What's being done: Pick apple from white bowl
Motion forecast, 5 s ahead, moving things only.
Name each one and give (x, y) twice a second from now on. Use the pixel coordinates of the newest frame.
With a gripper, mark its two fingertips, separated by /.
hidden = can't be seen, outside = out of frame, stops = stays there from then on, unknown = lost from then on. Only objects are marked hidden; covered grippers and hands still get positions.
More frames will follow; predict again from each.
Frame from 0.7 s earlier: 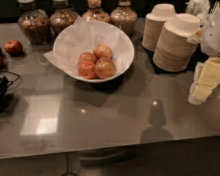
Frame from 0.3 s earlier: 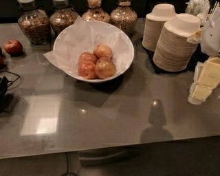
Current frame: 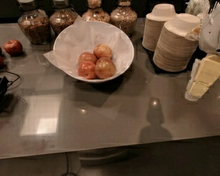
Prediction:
robot gripper with yellow fingers: (190, 98)/(187, 36) (177, 86)/(176, 26) (168, 81)/(169, 24) (154, 78)/(158, 26) (130, 70)/(134, 29) (120, 67)/(128, 31) (110, 63)/(121, 33) (103, 63)/(115, 37) (102, 70)/(113, 44) (101, 76)/(112, 50) (100, 74)/(110, 51)

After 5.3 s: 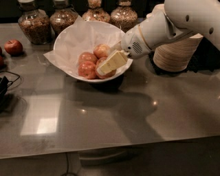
red-yellow apple: (105, 68) (105, 68) (105, 68) (105, 68) (105, 68) (105, 68) (104, 67) (104, 67) (102, 67) (99, 58) (95, 49)
robot gripper with yellow fingers: (99, 72)/(109, 53) (99, 72)/(108, 53) (98, 74)/(107, 55) (99, 76)/(107, 56) (99, 77)/(107, 57) (99, 77)/(108, 58) (100, 76)/(109, 59) (99, 76)/(108, 59) (98, 76)/(106, 60) (95, 68)/(103, 51) (91, 60)/(100, 43)

